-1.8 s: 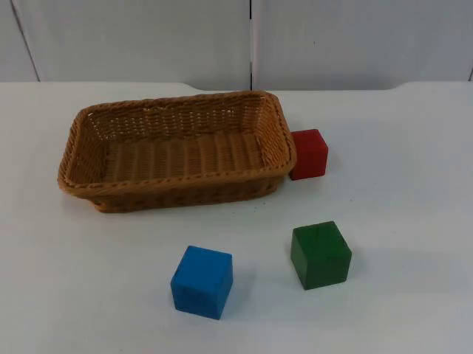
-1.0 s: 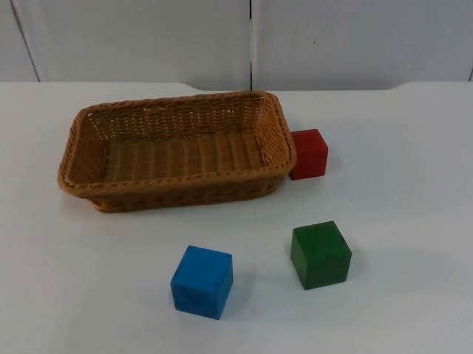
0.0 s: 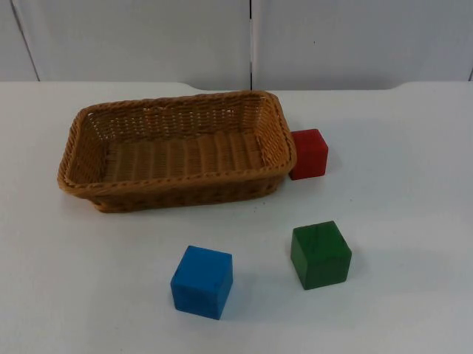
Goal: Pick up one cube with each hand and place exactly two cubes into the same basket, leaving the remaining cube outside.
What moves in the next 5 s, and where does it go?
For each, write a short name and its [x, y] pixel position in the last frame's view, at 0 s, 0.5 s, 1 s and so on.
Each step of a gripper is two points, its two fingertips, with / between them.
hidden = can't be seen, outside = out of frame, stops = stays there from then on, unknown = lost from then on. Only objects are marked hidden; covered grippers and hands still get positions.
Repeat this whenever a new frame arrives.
robot's left gripper: outside outside outside outside outside/[59, 150] [72, 194]/[145, 203] [107, 230]/[176, 244] [142, 240]/[208, 260] [147, 247]/[211, 265] [149, 249]/[213, 265] [149, 251]/[214, 267]
robot's right gripper: outside outside outside outside [419, 178]/outside [378, 198]/[438, 188] [320, 208]/[377, 197] [301, 221]/[356, 210] [288, 204]/[342, 195] [290, 241]/[342, 231] [290, 242]/[342, 231]

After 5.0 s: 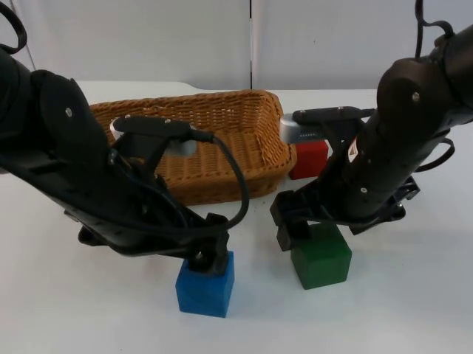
blue cube: [205, 282] [205, 283] [205, 283] [205, 283] [202, 280] [205, 260] [208, 211] [180, 174] [156, 154] [139, 135] [114, 128]
green cube: [321, 254] [321, 254] [321, 254] [322, 254] [330, 252] [339, 222] [354, 162] [361, 132] [353, 121] [334, 109] [286, 111]
robot's left gripper: [149, 251]/[214, 267] [153, 248]/[218, 264] [181, 253]/[245, 278] [176, 272]/[238, 298] [179, 268]/[235, 291] [192, 273]/[228, 285] [201, 190]/[239, 202] [186, 176]/[224, 188] [141, 159]/[179, 166] [127, 127]/[164, 133] [110, 119]/[143, 122]
robot's right gripper: [290, 242]/[342, 231] [289, 241]/[341, 231] [289, 241]/[341, 230] [292, 251]/[344, 240] [305, 255]/[337, 248] [304, 224]/[336, 217] [316, 163]/[351, 155] [323, 135]/[358, 126] [320, 127]/[354, 119] [302, 110]/[336, 101] [253, 100]/[284, 92]

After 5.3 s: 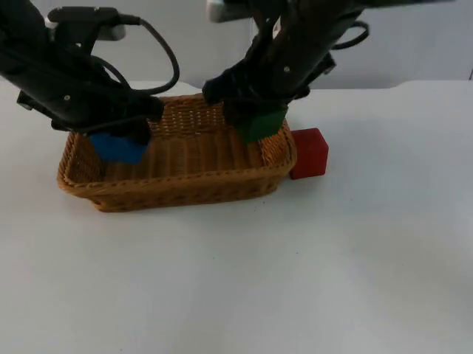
blue cube: [120, 139] [123, 150] [123, 157] [124, 158] [131, 161] stops
green cube: [258, 118] [256, 144] [254, 147] [246, 150] stops
robot's left gripper: [114, 134]/[145, 137] [114, 142]/[144, 147] [114, 151]/[144, 156] [112, 152]/[147, 157] [105, 124]/[149, 131] outside/[127, 4] outside outside outside outside outside
robot's right gripper: [230, 116]/[259, 108] [227, 140]/[254, 132] [226, 147]/[253, 139] [221, 147]/[256, 137] [218, 98]/[256, 89] outside outside outside outside outside outside

